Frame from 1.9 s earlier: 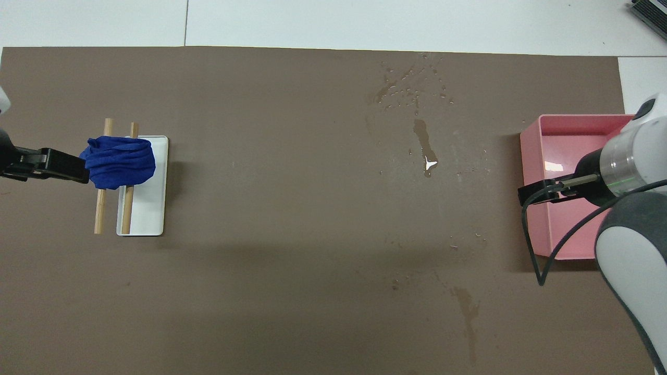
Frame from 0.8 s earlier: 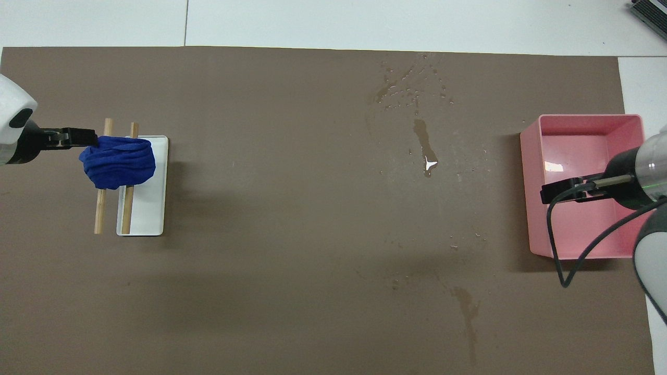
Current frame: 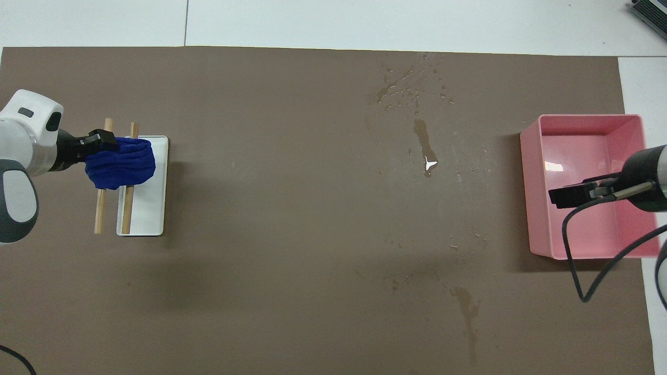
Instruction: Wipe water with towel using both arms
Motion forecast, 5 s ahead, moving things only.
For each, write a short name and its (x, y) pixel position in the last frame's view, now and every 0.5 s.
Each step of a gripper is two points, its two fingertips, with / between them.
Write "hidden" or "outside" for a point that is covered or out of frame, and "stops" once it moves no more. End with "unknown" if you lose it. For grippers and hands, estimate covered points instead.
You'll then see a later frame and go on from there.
blue towel: (119, 161) (119, 161) (122, 161) (182, 149) (257, 165) (302, 180) (321, 182) (330, 186) (355, 206) (429, 204) (440, 183)
robot's left gripper: (114, 145)/(92, 155) (106, 146)/(95, 151) (103, 140)/(97, 144) (151, 116)/(149, 125) (232, 148)/(231, 158) (304, 153)/(304, 163) (321, 171)/(320, 181) (319, 178)/(318, 188) (319, 176)/(313, 206) (266, 139)/(236, 177) (197, 171)/(148, 175)
robot's right gripper: (609, 183)/(555, 196) (551, 207)/(510, 183) (464, 214)/(441, 170) (408, 201)/(402, 147) (373, 197)/(373, 144) (340, 201)/(339, 151) (330, 197)/(329, 158) (330, 191)/(328, 173) (364, 210)/(359, 201) (444, 203)/(436, 198) (444, 181)/(436, 180)

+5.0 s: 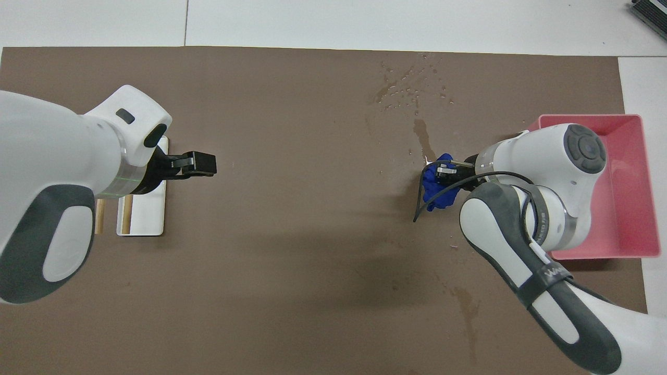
blue towel: (440, 181) (434, 154) (423, 123) (422, 118) (421, 110) (421, 98) (416, 93) (404, 94) (405, 95) stops
robot's left gripper: (190, 172)/(140, 175) (100, 177)/(45, 177) (111, 175)/(58, 174) (110, 173)/(56, 171) (104, 174)/(50, 173) (94, 188)/(37, 185) stops
robot's right gripper: (444, 179)/(436, 178) (435, 149)/(428, 148) (427, 119)/(420, 119) (427, 116)/(420, 117) (426, 113)/(419, 114) (425, 97)/(418, 98) (418, 93)/(411, 94) (409, 93)/(402, 94) (410, 95)/(403, 96) stops

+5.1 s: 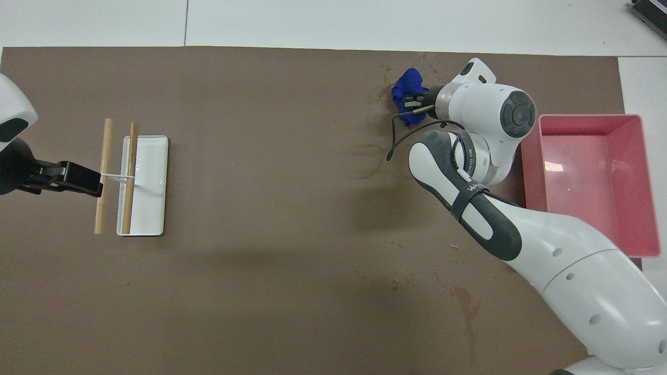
blue towel: (410, 97) (408, 101) (421, 106) (480, 117) (566, 140) (585, 176) (576, 200) (574, 204) stops
robot's right gripper: (414, 97)/(407, 98) (412, 98)/(405, 99) (425, 109)/(418, 110) (508, 119)/(499, 120) (590, 144)/(581, 148) (590, 173)/(582, 176) (577, 201)/(570, 204) (578, 202)/(570, 205) (625, 184)/(590, 201) outside/(632, 216) (660, 207)/(604, 217)

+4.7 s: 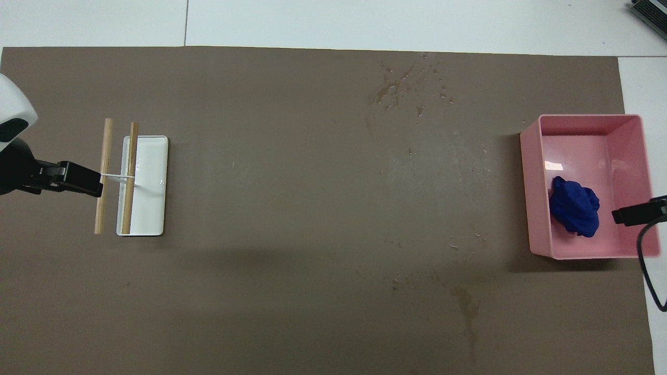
robot's right gripper: outside/(618, 217) outside/(616, 224) outside/(617, 217) (646, 202)/(587, 217) (650, 180)/(592, 193) (615, 166)/(559, 178) (604, 168)/(548, 180) (610, 180)/(552, 189) (628, 187)/(570, 194) (637, 188)/(579, 194) (636, 188)/(578, 194)

